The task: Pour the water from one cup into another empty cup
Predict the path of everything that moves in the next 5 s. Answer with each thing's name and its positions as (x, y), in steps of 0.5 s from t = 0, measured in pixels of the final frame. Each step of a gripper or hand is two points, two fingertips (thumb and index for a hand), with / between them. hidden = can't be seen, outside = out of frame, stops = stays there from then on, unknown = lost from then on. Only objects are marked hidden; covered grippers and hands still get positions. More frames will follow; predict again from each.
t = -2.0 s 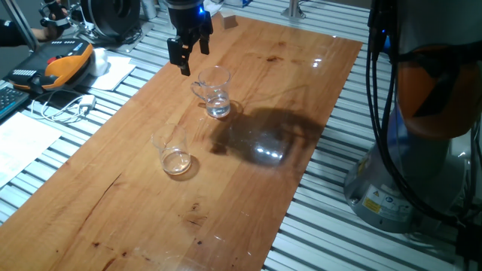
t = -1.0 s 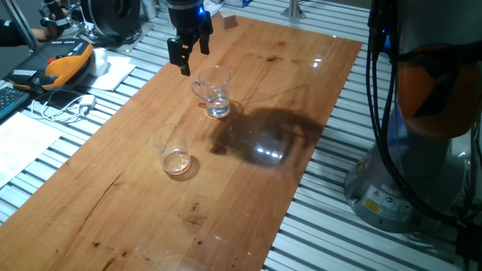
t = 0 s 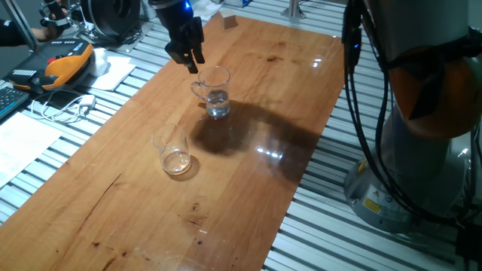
human hand: (58, 10)/(66, 11) (58, 8)/(66, 11) (58, 8)/(66, 11) (58, 8)/(66, 10) (53, 6)/(61, 8) (40, 3)/(49, 3) (35, 2)/(42, 1) (34, 2)/(41, 1) (35, 7)/(45, 7) (37, 9)/(48, 11) (38, 10)/(49, 12)
gripper: (194, 72)/(201, 63) (198, 68)/(199, 67) (199, 67)/(199, 67) (199, 67)/(199, 67) (199, 67)/(199, 67) (198, 67)/(198, 67) (199, 67)/(199, 67) (197, 70)/(199, 68) (197, 80)/(202, 73) (199, 87)/(204, 80) (200, 90)/(205, 82)

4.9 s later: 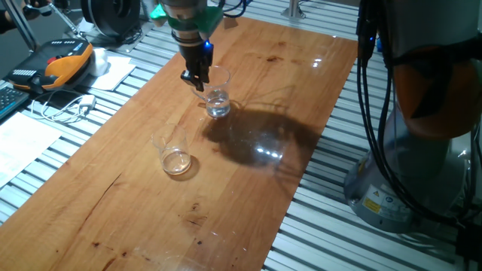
glass mug with water: (215, 93) (215, 93) (215, 93) (212, 92) (211, 92) (210, 93) (209, 90) (207, 87) (203, 85) (200, 85) (199, 85)
gripper: (200, 89)/(205, 82) (202, 91)/(206, 84) (202, 93)/(207, 86) (204, 91)/(205, 89) (205, 90)/(206, 88) (205, 88)/(206, 87) (204, 84)/(205, 83) (202, 80)/(203, 79) (196, 74)/(197, 73) (190, 73)/(191, 72) (191, 73)/(192, 72)

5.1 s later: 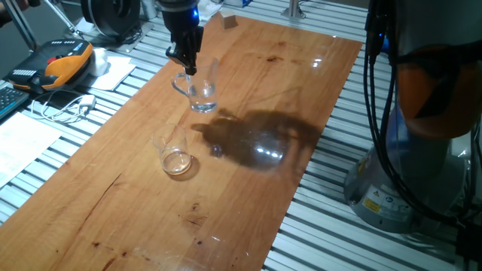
glass mug with water: (199, 85) (196, 85) (195, 86) (193, 83) (178, 79) (170, 88) (168, 92) (168, 92) (167, 93) (159, 105) (155, 114)
gripper: (191, 73)/(192, 72) (190, 73)/(191, 72) (190, 73)/(191, 72) (185, 69)/(186, 68) (169, 64)/(170, 63) (160, 72)/(161, 71) (157, 79)/(158, 78) (158, 78)/(159, 77) (158, 78)/(159, 77) (149, 86)/(150, 85) (142, 98)/(144, 97)

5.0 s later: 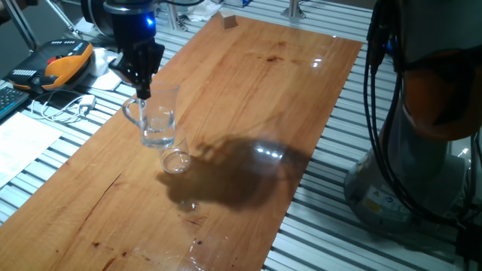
glass mug with water: (155, 114) (151, 126) (148, 138) (146, 145) (145, 148) (144, 148) (144, 148) (144, 147) stops
gripper: (142, 98)/(144, 97) (138, 110)/(140, 109) (135, 116)/(137, 115) (134, 122)/(136, 122) (134, 122)/(136, 122) (134, 122)/(136, 122) (136, 120)/(138, 120) (136, 119)/(138, 119) (137, 116)/(139, 116) stops

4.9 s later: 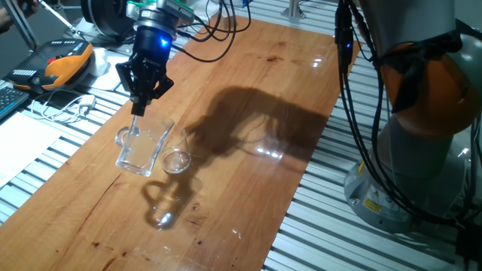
glass mug with water: (143, 144) (143, 142) (142, 141) (145, 133) (151, 112) (158, 92) (166, 77) (173, 73) (176, 75) (178, 81) (181, 82)
gripper: (137, 114)/(139, 114) (137, 113)/(139, 114) (136, 111)/(138, 111) (137, 106)/(139, 107) (141, 86)/(143, 86) (147, 67)/(149, 67) (158, 57)/(159, 57) (170, 54)/(171, 53) (173, 61)/(173, 60) (174, 70)/(174, 69) (178, 73)/(178, 72)

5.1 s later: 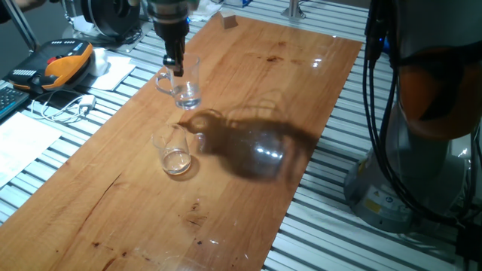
glass mug with water: (182, 82) (185, 87) (184, 93) (184, 96) (184, 98) (185, 101) (186, 105) (188, 109) (189, 107) stops
human hand: (35, 2)/(43, 2) (38, 4)/(47, 3) (39, 6)/(50, 5) (40, 7)/(52, 7) (40, 8)/(52, 8) (41, 10)/(54, 10) (41, 10)/(53, 10) (40, 8)/(52, 9) (38, 6)/(49, 6) (36, 3)/(45, 3) outside
gripper: (179, 74)/(179, 73) (181, 81)/(181, 79) (181, 88)/(181, 87) (180, 94)/(181, 92) (180, 97)/(181, 95) (181, 97)/(181, 95) (183, 103)/(183, 101) (183, 103)/(184, 102) (183, 103)/(184, 102) (183, 98)/(184, 97) (183, 99)/(183, 98)

